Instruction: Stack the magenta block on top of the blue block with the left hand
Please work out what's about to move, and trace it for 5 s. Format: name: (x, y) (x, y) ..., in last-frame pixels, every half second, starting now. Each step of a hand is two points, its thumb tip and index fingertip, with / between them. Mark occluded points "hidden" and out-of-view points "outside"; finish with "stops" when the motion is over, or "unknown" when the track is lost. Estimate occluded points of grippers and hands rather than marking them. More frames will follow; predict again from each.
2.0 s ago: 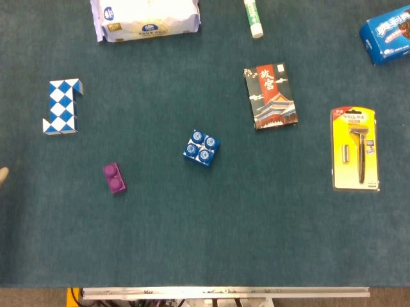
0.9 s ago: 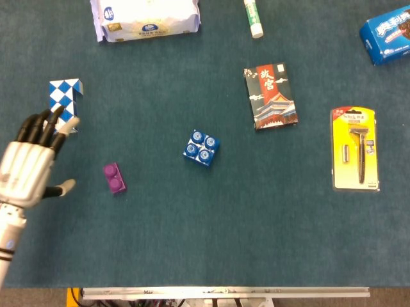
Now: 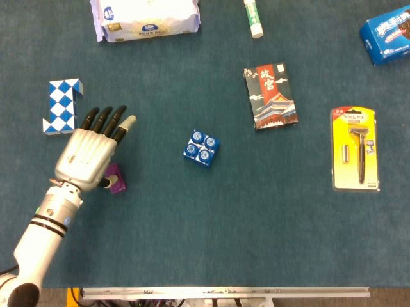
magenta two-stud block: (115, 178) (115, 178) hidden hidden (115, 178) hidden (111, 178) (102, 179) (94, 179) (92, 178) (90, 177)
white five-fingered robot hand: (116, 178)/(134, 118) (129, 180)/(151, 122) (141, 183)/(164, 126) (136, 185)/(158, 129) (130, 188)/(150, 131) (133, 183)/(152, 125) (124, 185)/(138, 126) (105, 188)/(118, 128) (90, 189)/(98, 127) (93, 189)/(102, 127) (90, 184)/(98, 123)

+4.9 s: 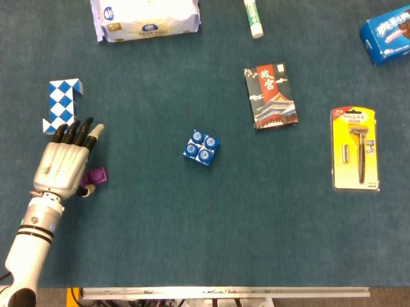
magenta two-stud block: (92, 178) (85, 173) (83, 172) (83, 172) (83, 172) (83, 172) (83, 173) (84, 173) (86, 169) (111, 155) (143, 145)
white five-fingered robot hand: (93, 186)/(102, 125) (80, 177)/(85, 115) (79, 183)/(89, 130) (78, 178)/(89, 144) (72, 177)/(82, 152) (70, 176)/(77, 158) (70, 177)/(75, 161) (71, 177)/(75, 162) (73, 174)/(77, 158) (98, 159)/(104, 143) (130, 147)/(138, 132)

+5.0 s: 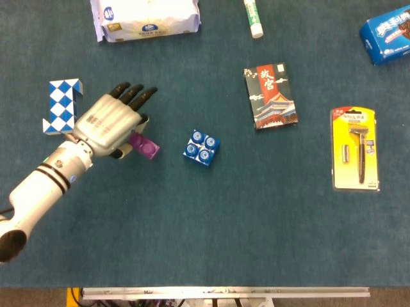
magenta two-stud block: (143, 145) (156, 145) (168, 148) (174, 145) (183, 147) (189, 149) (193, 152) (198, 154) (203, 158) (206, 161) (207, 162)
blue four-stud block: (201, 148) (201, 148) (201, 148) (201, 148) (201, 148) (201, 148) (201, 148) (202, 149) (206, 153) (209, 155) (210, 156)
white five-fingered robot hand: (130, 147)/(138, 132) (143, 146)/(152, 130) (156, 150)/(163, 134) (162, 148)/(169, 131) (171, 150)/(178, 133) (176, 153)/(183, 135) (181, 156)/(188, 139) (187, 159)/(193, 140) (192, 162)/(198, 143) (194, 165)/(202, 146) (195, 166)/(206, 143)

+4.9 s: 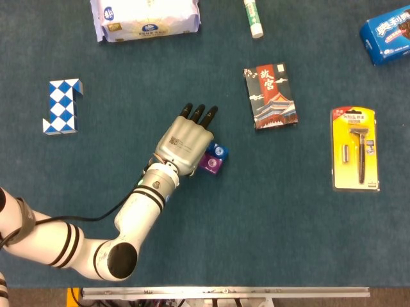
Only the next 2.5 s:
white five-fingered robot hand: (195, 166)/(204, 146) (192, 168)/(211, 132) (148, 158)/(166, 116) (101, 153)/(114, 107) (42, 166)/(48, 123) (14, 166)/(15, 130)

